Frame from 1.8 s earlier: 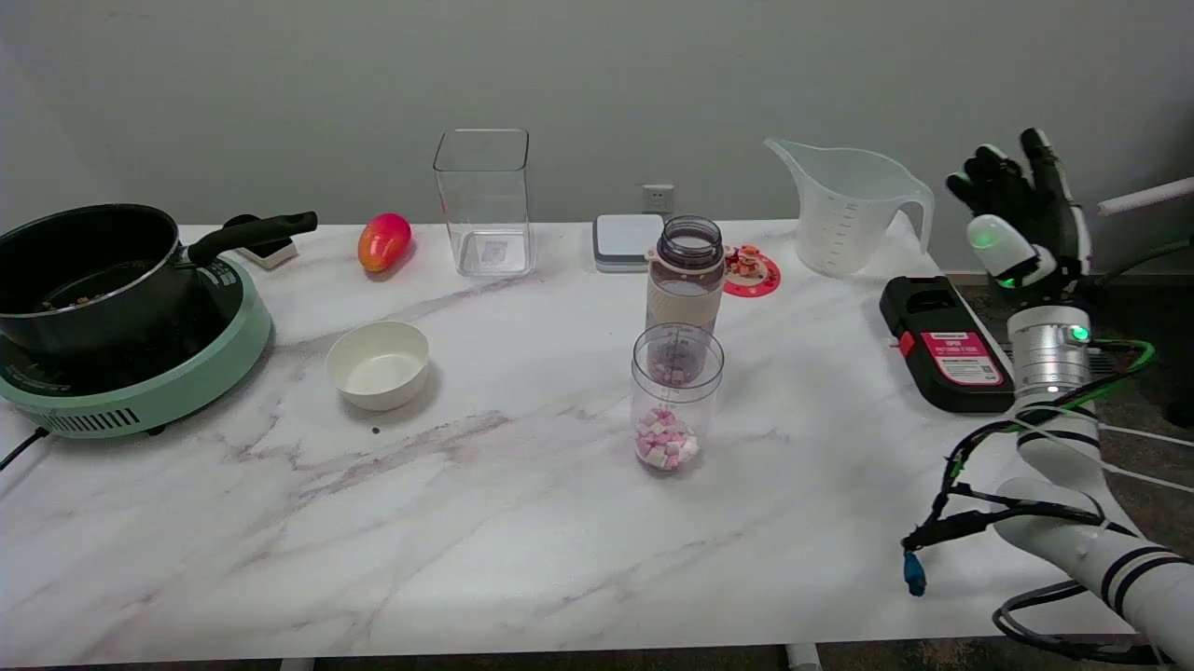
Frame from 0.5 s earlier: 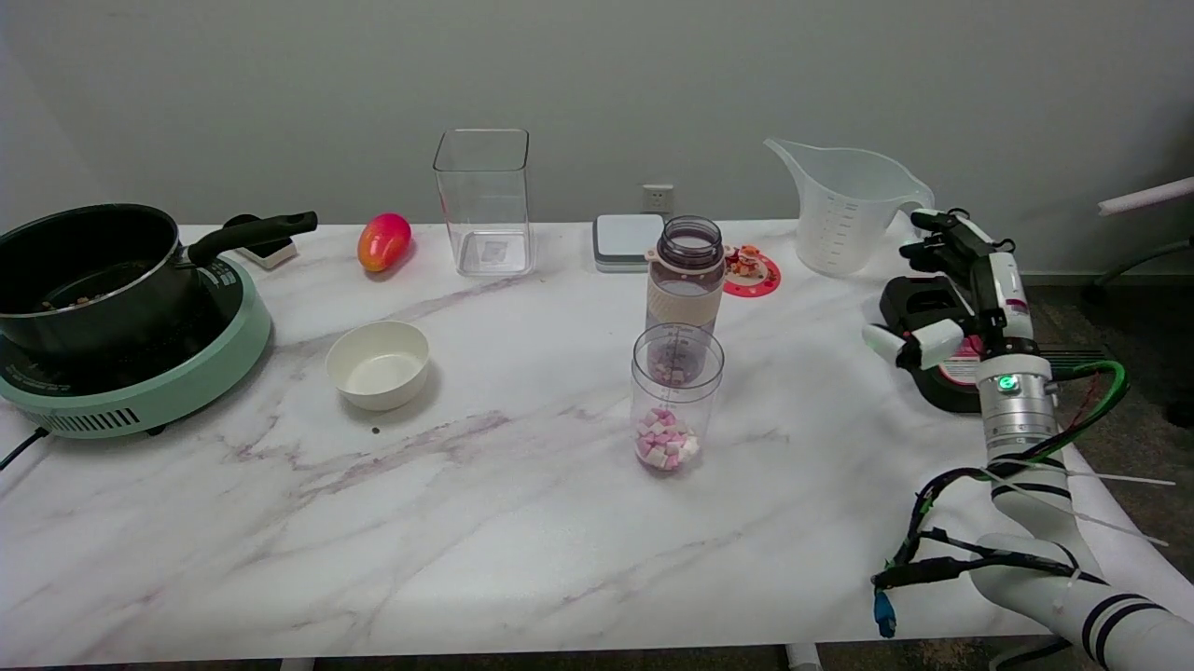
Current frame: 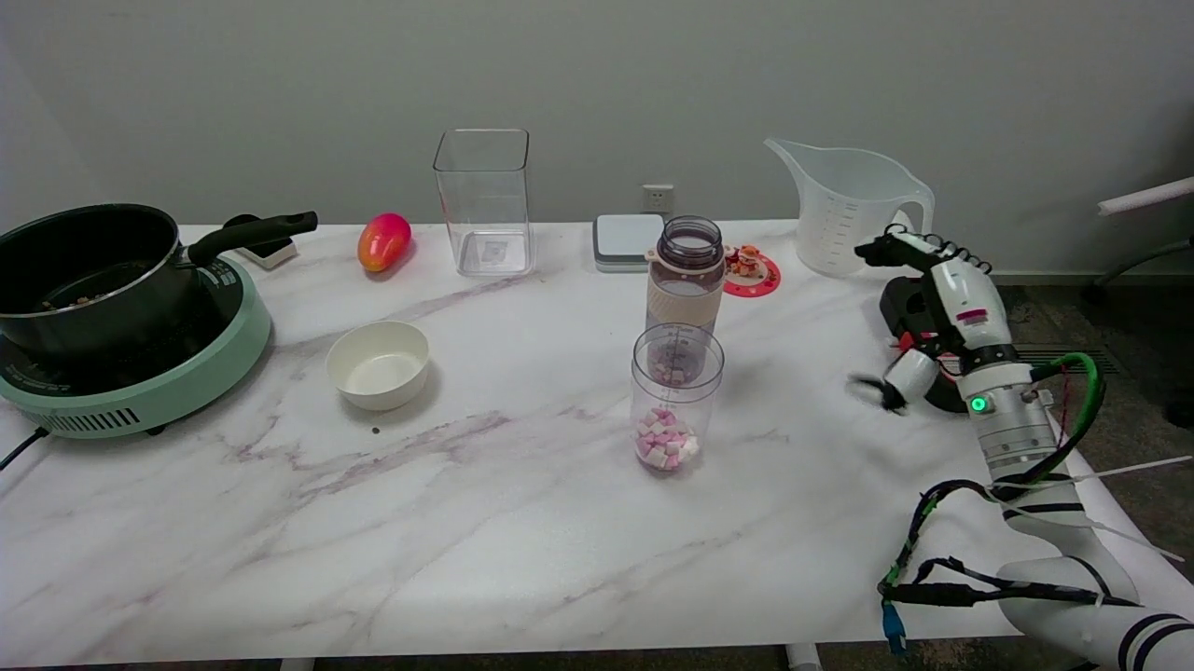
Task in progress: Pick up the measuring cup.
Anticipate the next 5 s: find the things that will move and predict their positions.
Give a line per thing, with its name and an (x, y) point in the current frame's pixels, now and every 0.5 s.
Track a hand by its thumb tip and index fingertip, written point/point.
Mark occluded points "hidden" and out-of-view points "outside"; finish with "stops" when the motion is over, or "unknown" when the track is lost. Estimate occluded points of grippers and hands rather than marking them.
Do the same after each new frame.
five-fingered robot hand: (853, 380)/(881, 237) (840, 393)/(854, 265) (853, 353)/(901, 217) (831, 354)/(893, 214) (791, 387)/(850, 242) (770, 437)/(812, 280) (756, 453)/(789, 296) (745, 437)/(773, 289) (731, 431)/(752, 295) (715, 431)/(728, 305) (692, 432)/(698, 341)

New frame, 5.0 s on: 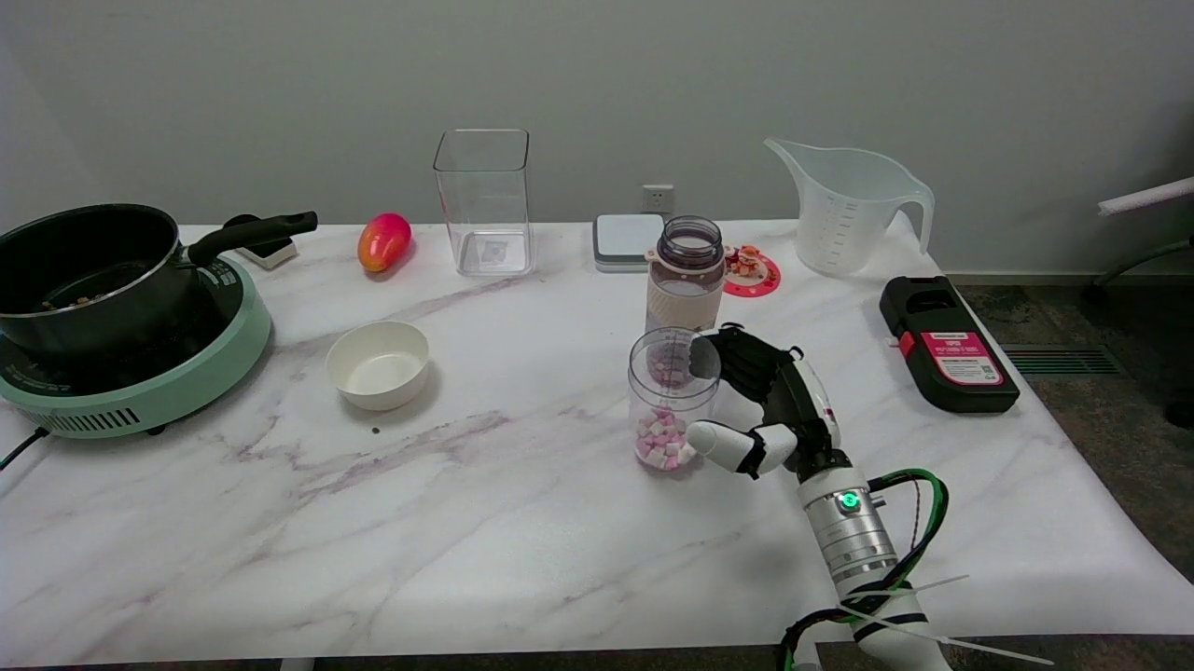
five-fingered robot hand: (692, 432)/(698, 341) (685, 434)/(685, 347) (690, 438)/(698, 311) (692, 436)/(701, 305) (688, 429)/(690, 316) (687, 424)/(685, 317) (685, 423)/(680, 317) (683, 425)/(674, 317) (677, 429)/(664, 317) (666, 423)/(660, 321) (670, 421)/(664, 326)

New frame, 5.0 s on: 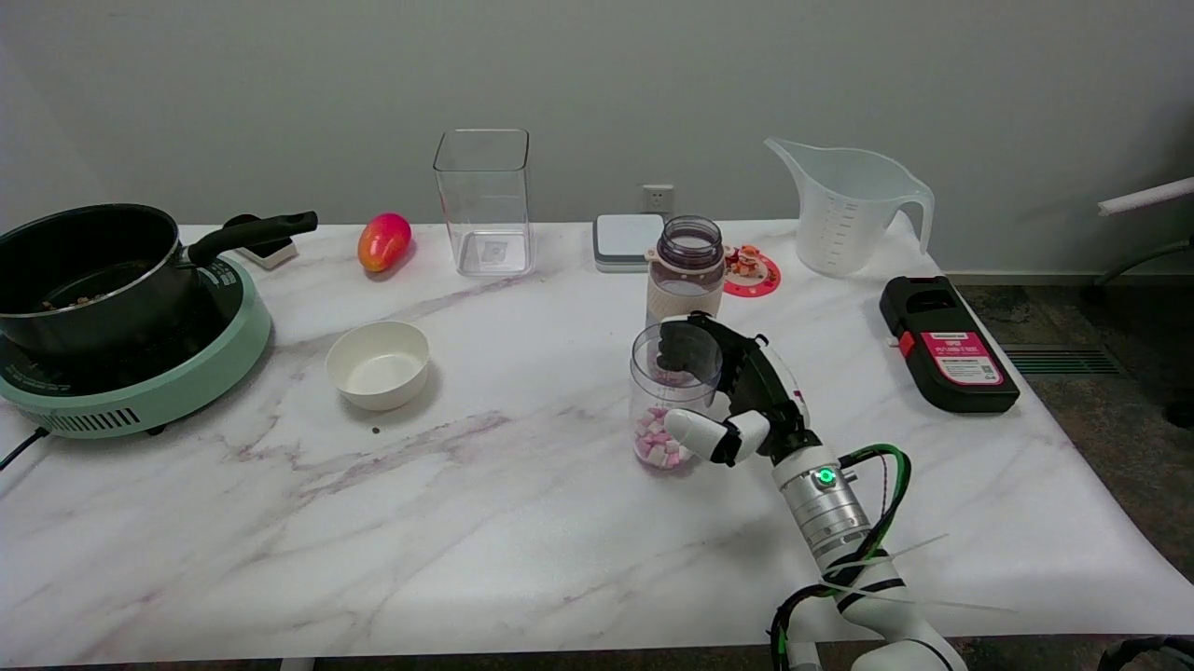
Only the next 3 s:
clear plastic cup with pink candies: (672, 395) (675, 395) (674, 397) (684, 409) (694, 421) (770, 383) (846, 345)
five-fingered robot hand: (670, 421)/(664, 326) (674, 423)/(668, 330) (660, 421)/(666, 337) (673, 424)/(675, 345) (685, 427)/(685, 352) (756, 386)/(768, 315) (828, 345)/(851, 278)

